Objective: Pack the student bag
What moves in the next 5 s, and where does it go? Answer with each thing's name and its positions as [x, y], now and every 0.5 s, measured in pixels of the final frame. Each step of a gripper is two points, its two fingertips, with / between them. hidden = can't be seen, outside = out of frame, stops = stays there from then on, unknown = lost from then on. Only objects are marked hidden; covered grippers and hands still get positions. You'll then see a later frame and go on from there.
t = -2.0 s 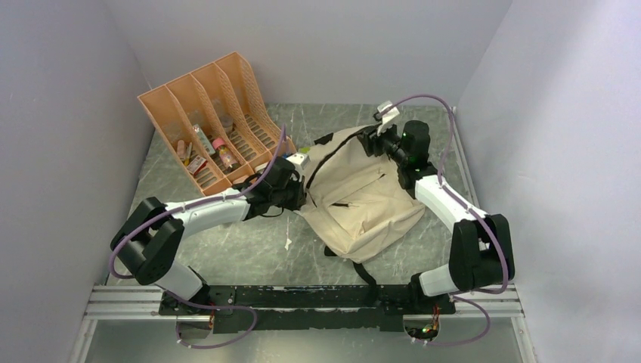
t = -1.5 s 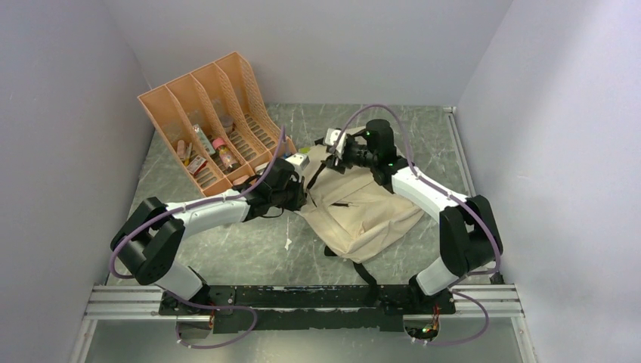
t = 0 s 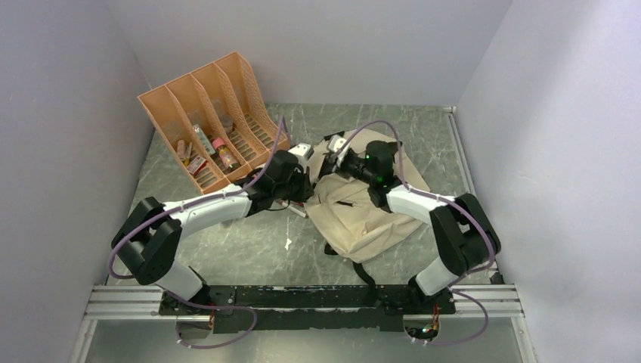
beige backpack: [365, 195] [371, 179] [384, 166] [392, 164] [391, 162] [358, 182] [335, 221] [332, 223] stops
robot's left gripper: [314, 193]/[314, 193] [336, 155]/[336, 155] [351, 158]/[351, 158] [344, 167]/[346, 168] [318, 175]/[332, 183] [259, 155]/[283, 160] [243, 157]/[270, 158] [255, 167]/[284, 172] [279, 183]/[303, 198] [274, 187]/[298, 202] [278, 196]/[285, 200]
robot's right gripper: [323, 154]/[323, 154] [351, 112]/[352, 111] [383, 91]/[384, 91] [389, 93]/[390, 92] [394, 94]/[394, 94] [340, 130]/[340, 130] [317, 199]/[316, 179] [322, 174]/[338, 166] [341, 197]/[359, 204] [329, 201]/[343, 209] [328, 204]/[330, 206]

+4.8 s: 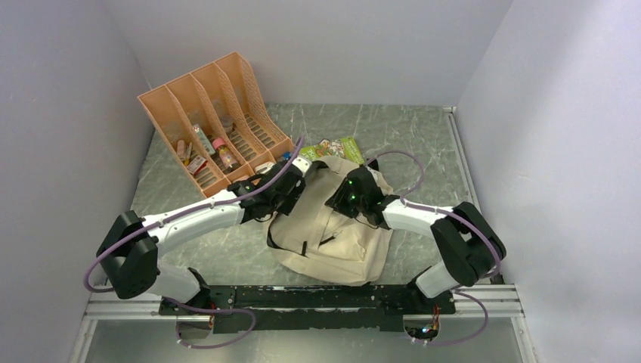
beige backpack: [330, 223] [330, 221] [362, 159] [384, 166] [387, 171] stops
robot's left gripper: [275, 192]/[289, 201] [280, 196]/[280, 196] [322, 157]/[322, 157] [363, 188]/[363, 188] [349, 210]/[349, 210] [346, 210]/[346, 210] [345, 210]/[345, 210] [344, 209]/[344, 209] stops
robot's right gripper: [326, 203]/[333, 207] [337, 196]/[338, 196] [382, 138]/[382, 138] [401, 120]/[401, 120] [383, 150]/[398, 151] [347, 184]/[374, 179] [348, 199]/[373, 190] [358, 196]/[376, 189] [366, 171]/[366, 171] [397, 136]/[398, 136] [408, 137]/[409, 137]

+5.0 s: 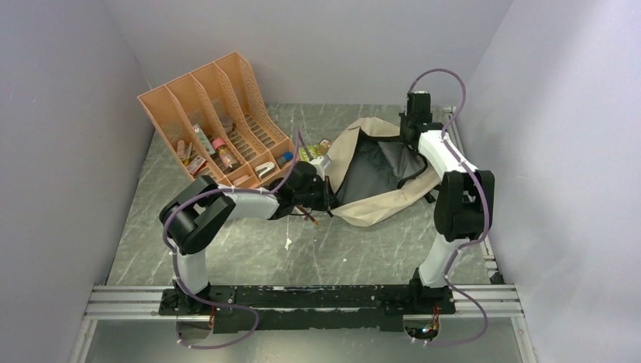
robot's left gripper: [341, 206]/[341, 206] [344, 201]/[344, 201] [341, 201]/[349, 202] [338, 196]/[351, 199] [333, 192]/[347, 195] [333, 190]/[346, 193] [332, 193]/[345, 195] [330, 195]/[342, 197] stops
robot's right gripper: [408, 139]/[409, 139] [407, 143]/[421, 146] [405, 130]/[423, 135] [414, 128]/[437, 134] [371, 144]/[387, 150] [359, 172]/[365, 173] [361, 156]/[367, 157] [357, 128]/[364, 128] [366, 125]/[379, 125] [360, 149]/[367, 131] [365, 158]/[366, 152]

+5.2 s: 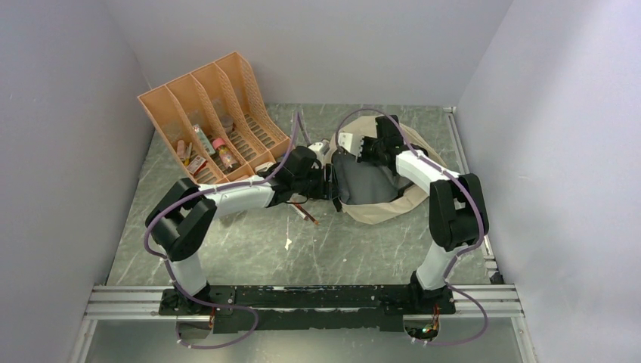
robot's left gripper: [327, 191]/[339, 193] [326, 192]/[338, 194] [327, 192]/[336, 193] [324, 189]/[338, 191] [299, 161]/[316, 161] [283, 174]/[299, 173] [282, 177]/[298, 176] [275, 180]/[292, 178] [272, 174]/[292, 172] [268, 168]/[289, 165] [263, 167]/[285, 165]
robot's right gripper: [365, 150]/[365, 150] [369, 130]/[369, 130] [380, 129]/[383, 128] [393, 112]/[405, 110] [409, 109]/[423, 112] [399, 119]/[407, 123] [367, 142]/[373, 144] [388, 128]/[395, 130] [388, 116]/[400, 120] [321, 176]/[332, 176] [341, 185]/[355, 185]

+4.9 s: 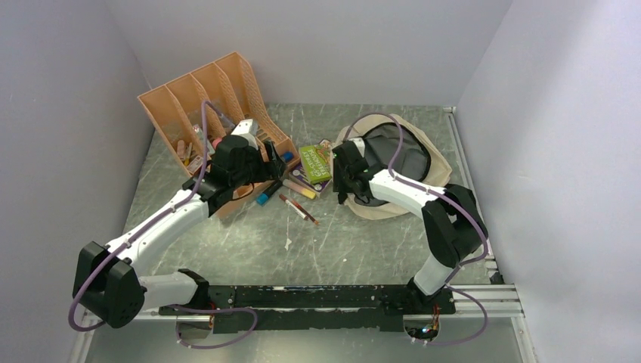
beige backpack: [391, 166] [402, 163] [413, 160] stops
green picture book: [330, 158] [330, 158] [330, 158] [330, 158] [330, 158] [330, 158] [327, 154] [323, 149] [319, 145] [319, 156] [318, 163]
robot's left gripper: [263, 167]/[285, 165] [261, 170]/[284, 167] [259, 174]/[283, 170] [258, 153]/[282, 153] [248, 163]/[272, 163] [247, 163]/[271, 163] [247, 165]/[270, 164] [263, 166]/[277, 154] [288, 161]/[294, 140] [296, 166]/[302, 143] [297, 171]/[302, 149]
robot's right gripper: [338, 185]/[351, 185] [374, 184]/[389, 185] [361, 163]/[376, 164] [338, 183]/[350, 170] [344, 188]/[346, 168] [346, 177]/[345, 161] [347, 165]/[347, 160] [346, 164]/[350, 159] [335, 164]/[339, 159] [328, 169]/[332, 163] [329, 174]/[332, 169]

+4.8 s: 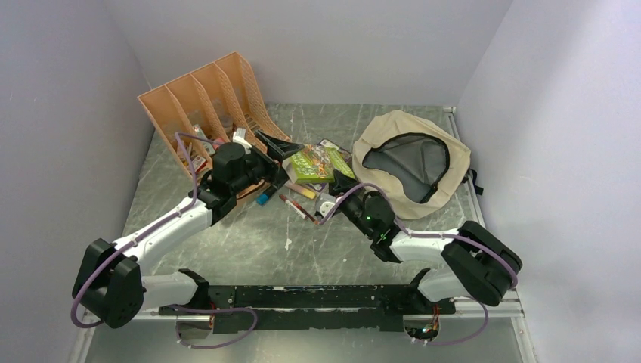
green picture book: [319, 163] [316, 163] [314, 163] [313, 164] [312, 164] [303, 157] [288, 154] [290, 167] [293, 171] stops
robot's left gripper: [297, 168]/[302, 146] [297, 172]/[302, 153] [300, 168]/[301, 162] [300, 168]/[301, 163] [299, 172]/[301, 167] [293, 165]/[296, 162] [275, 158]/[279, 154] [277, 170]/[280, 167] [281, 175]/[284, 172] stops
robot's right gripper: [329, 176]/[332, 170] [325, 172]/[328, 168] [328, 172]/[329, 168] [327, 173]/[329, 169] [326, 176]/[328, 171] [323, 186]/[331, 171] [356, 149]/[378, 141] [391, 150]/[410, 144] [399, 164]/[419, 154] [394, 170]/[411, 157] [401, 161]/[409, 155]

